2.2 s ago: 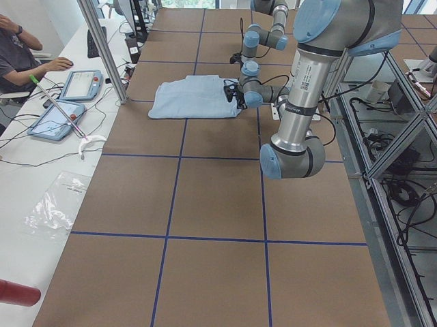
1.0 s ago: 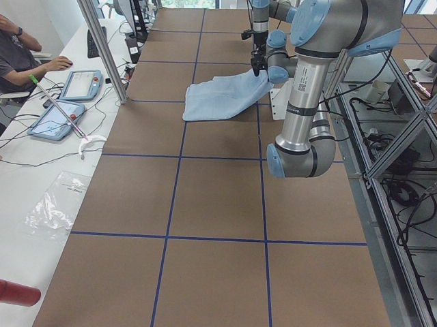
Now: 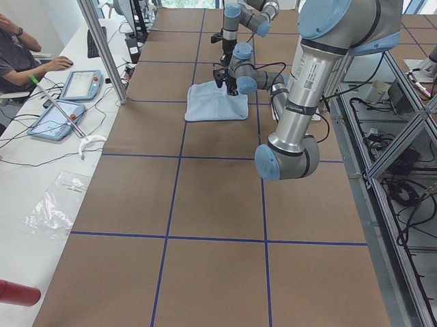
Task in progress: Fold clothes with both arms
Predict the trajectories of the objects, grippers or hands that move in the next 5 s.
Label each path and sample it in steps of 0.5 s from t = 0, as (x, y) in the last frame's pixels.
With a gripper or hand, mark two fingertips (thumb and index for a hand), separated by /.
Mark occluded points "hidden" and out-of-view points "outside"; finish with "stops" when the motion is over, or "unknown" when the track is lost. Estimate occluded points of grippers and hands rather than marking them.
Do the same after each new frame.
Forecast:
robot's left gripper: (229, 94)/(229, 94) (211, 105)/(211, 105) (203, 105)/(203, 105) (196, 109)/(196, 109) (194, 110)/(194, 110) (194, 111)/(194, 110) (192, 116)/(188, 105) (193, 120)/(189, 105) (195, 123)/(193, 108) (184, 141)/(187, 125) (173, 174)/(182, 157)
robot's right gripper: (228, 73)/(228, 72) (211, 78)/(211, 78) (201, 81)/(201, 81) (198, 82)/(198, 82) (195, 83)/(196, 83) (191, 85)/(195, 83) (186, 83)/(195, 78) (183, 79)/(192, 73) (181, 66)/(186, 59) (181, 39)/(183, 33) (191, 24)/(191, 19)

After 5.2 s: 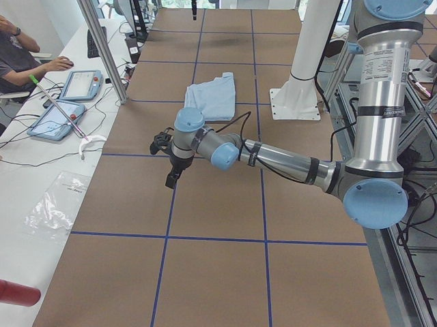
hand on the right: (67, 60)/(74, 63) (60, 57)/(68, 60) (54, 54)/(61, 56) (51, 52)/(58, 55) outside outside outside outside outside outside outside
hand on the left: (2, 18)/(0, 20) (20, 32)/(22, 34) (38, 46)/(43, 48) (47, 54)/(55, 55) outside outside outside outside outside outside outside
robot's left gripper: (172, 186)/(182, 169) (173, 207)/(184, 189) (178, 227)/(188, 207) (181, 233)/(188, 211) (182, 238)/(190, 215) (187, 236)/(194, 213) (187, 235)/(194, 212) stops
robot's right gripper: (195, 21)/(194, 16) (203, 20)/(202, 14) (207, 19)/(207, 13) (206, 13)/(207, 8) (207, 12)/(209, 6) (209, 9)/(211, 5) (214, 8)/(215, 3) stops

